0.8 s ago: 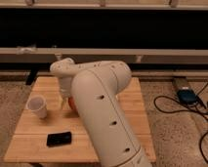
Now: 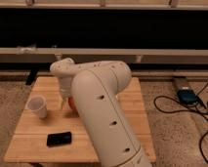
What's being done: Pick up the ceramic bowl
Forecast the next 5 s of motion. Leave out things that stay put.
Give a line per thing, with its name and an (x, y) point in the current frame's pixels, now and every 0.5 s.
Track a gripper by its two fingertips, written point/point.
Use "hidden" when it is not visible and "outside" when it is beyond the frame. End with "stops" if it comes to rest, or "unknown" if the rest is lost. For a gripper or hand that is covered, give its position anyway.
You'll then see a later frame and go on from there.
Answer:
orange ceramic bowl: (84, 100) (84, 100) (84, 100) (84, 100) (84, 100) (84, 100) (84, 100) (84, 100) (83, 100) (81, 101) (80, 101)
robot's right gripper: (61, 111)/(80, 103) (61, 111)/(80, 103) (61, 111)/(80, 103) (65, 105)/(83, 96) (75, 95)/(92, 87) (83, 95)/(100, 88) (86, 99)/(103, 93) (87, 101)/(104, 96) (93, 100)/(100, 98) (95, 98)/(96, 97) (93, 96)/(94, 96)

